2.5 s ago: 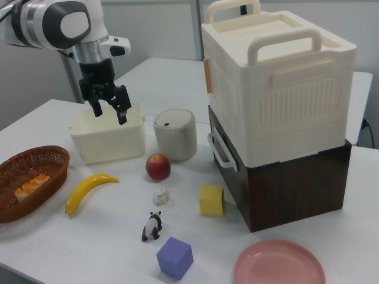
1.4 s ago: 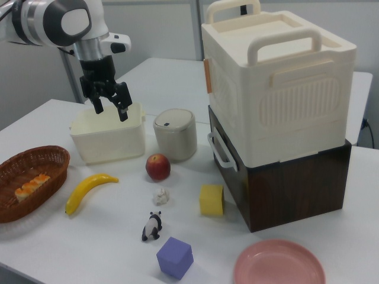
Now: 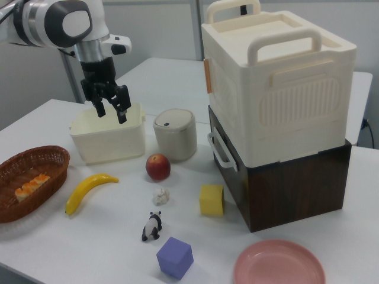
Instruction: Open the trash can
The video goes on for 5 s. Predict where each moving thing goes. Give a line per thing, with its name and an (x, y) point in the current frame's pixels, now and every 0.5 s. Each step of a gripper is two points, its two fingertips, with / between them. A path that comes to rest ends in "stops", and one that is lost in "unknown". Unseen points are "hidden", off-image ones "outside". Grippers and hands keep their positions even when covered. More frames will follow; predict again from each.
gripper: (123, 122)/(103, 116) (114, 123)/(113, 123) (121, 117)/(121, 117) (144, 110)/(144, 110) (160, 110)/(160, 110) (165, 113)/(165, 113) (164, 120)/(164, 120) (165, 122)/(164, 121) (168, 121)/(167, 121) (170, 122)/(169, 122) (171, 124)/(170, 124)

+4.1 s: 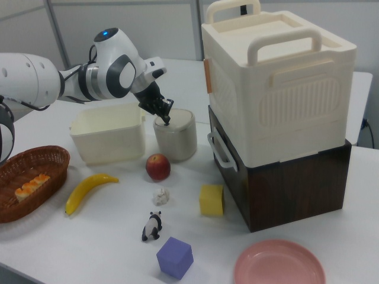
gripper: (168, 121)/(168, 121) (170, 123)/(170, 123) (171, 124)/(171, 124) (171, 124)/(171, 124) (171, 123)/(171, 123) (171, 109)/(171, 109) (169, 106)/(169, 106) (169, 114)/(169, 114) (170, 120)/(170, 120) (171, 123)/(171, 123) (170, 123)/(170, 124)

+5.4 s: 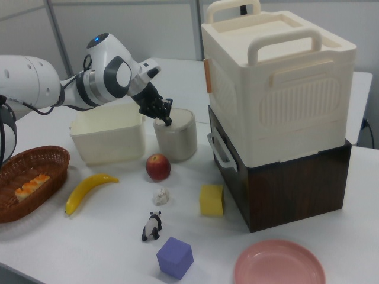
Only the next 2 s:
small beige trash can: (175, 135) (176, 128) stops
gripper: (170, 123)/(170, 123) (168, 108)/(168, 108) (147, 105)/(146, 104) (129, 112)/(108, 108) (138, 98)/(116, 93)

